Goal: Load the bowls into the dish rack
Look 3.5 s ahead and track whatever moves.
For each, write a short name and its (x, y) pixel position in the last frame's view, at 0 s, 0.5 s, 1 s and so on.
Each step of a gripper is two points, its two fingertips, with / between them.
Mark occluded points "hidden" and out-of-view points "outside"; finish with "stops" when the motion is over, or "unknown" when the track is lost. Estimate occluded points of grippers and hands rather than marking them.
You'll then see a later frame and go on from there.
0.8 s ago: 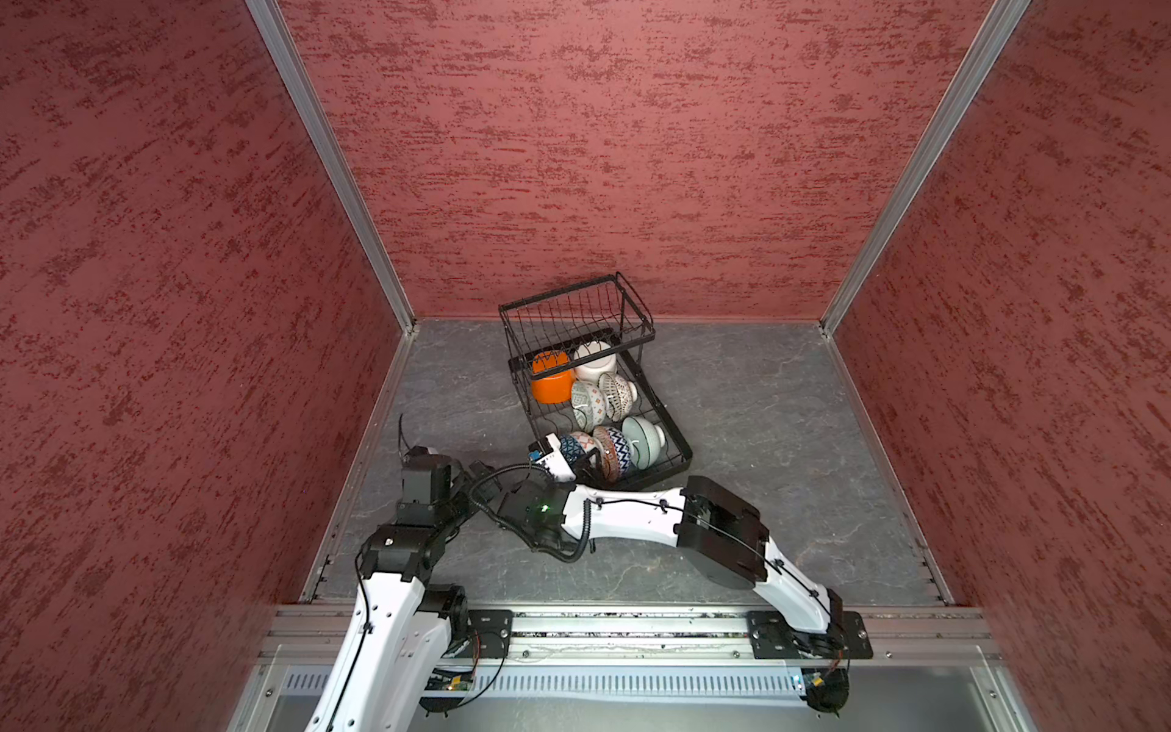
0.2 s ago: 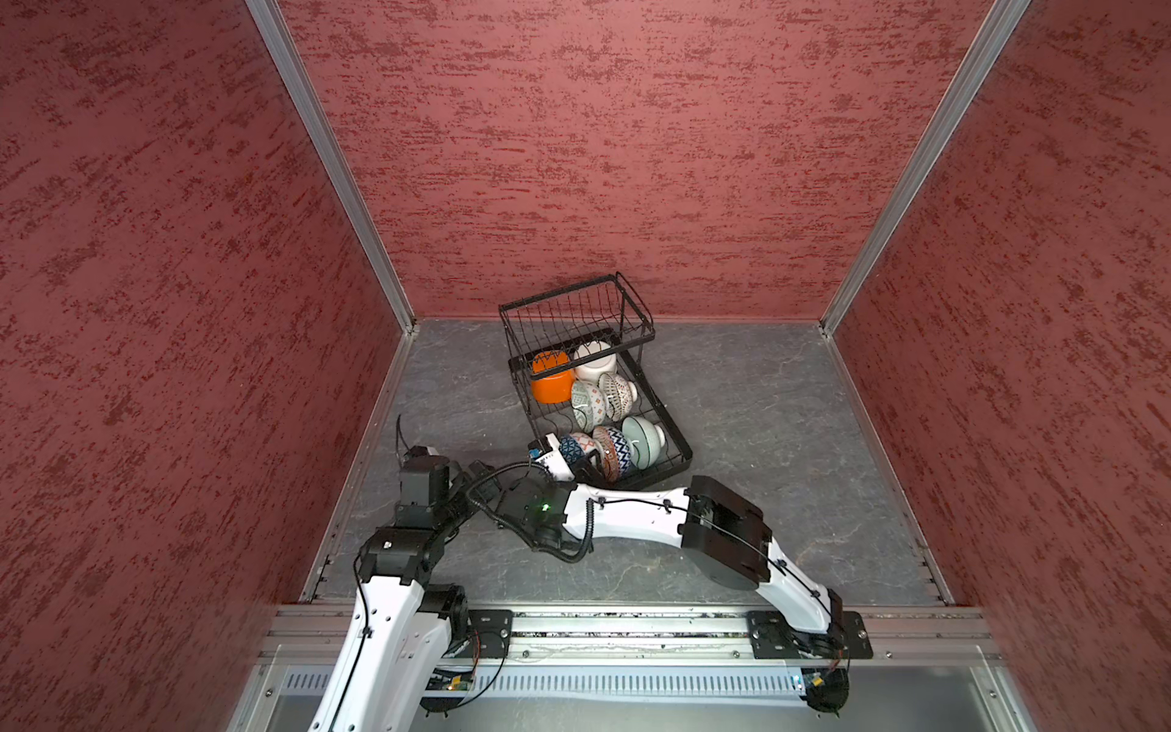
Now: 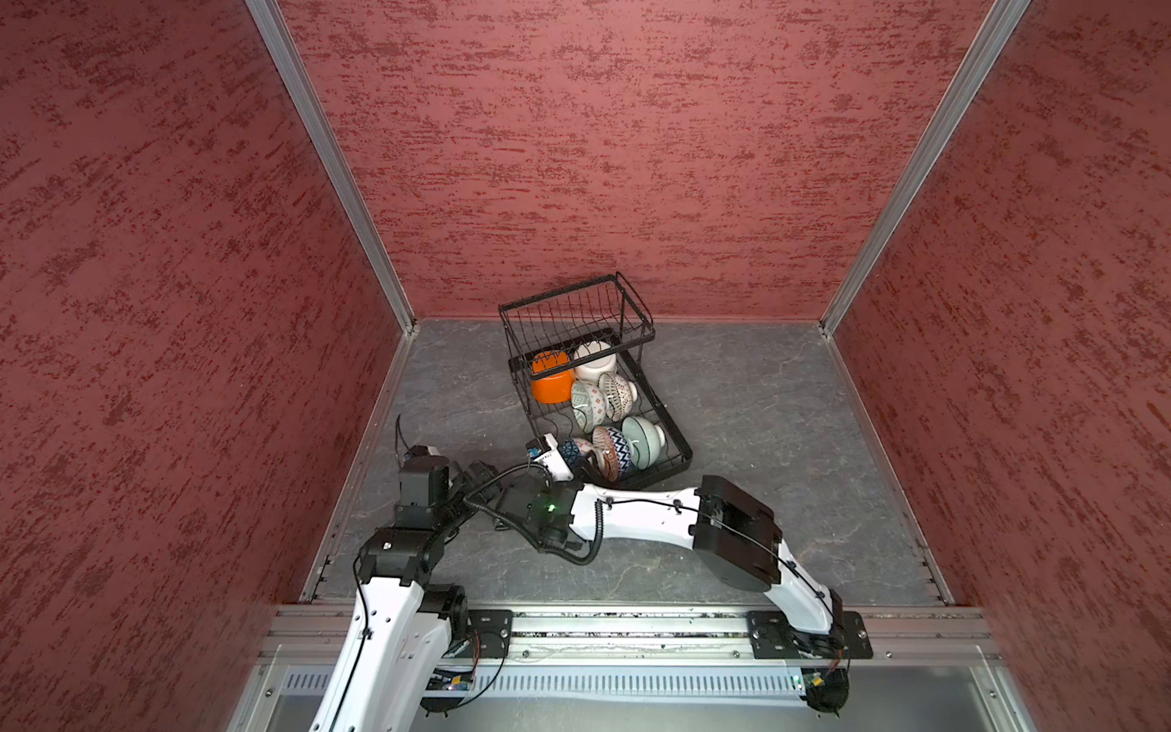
robot's left gripper: (460, 500)/(496, 470) (462, 494)/(498, 465) (460, 493)/(495, 464) (455, 490)/(491, 460) (432, 468)/(473, 440) (424, 441)/(468, 420) (433, 427)/(477, 413) (451, 413)/(494, 407)
robot's right gripper: (576, 464)/(592, 454) (570, 466)/(590, 454) (566, 448)/(593, 435) (628, 411)/(677, 403) (729, 416)/(778, 422) (755, 415)/(802, 422) (767, 405)/(813, 415) (768, 399)/(813, 408)

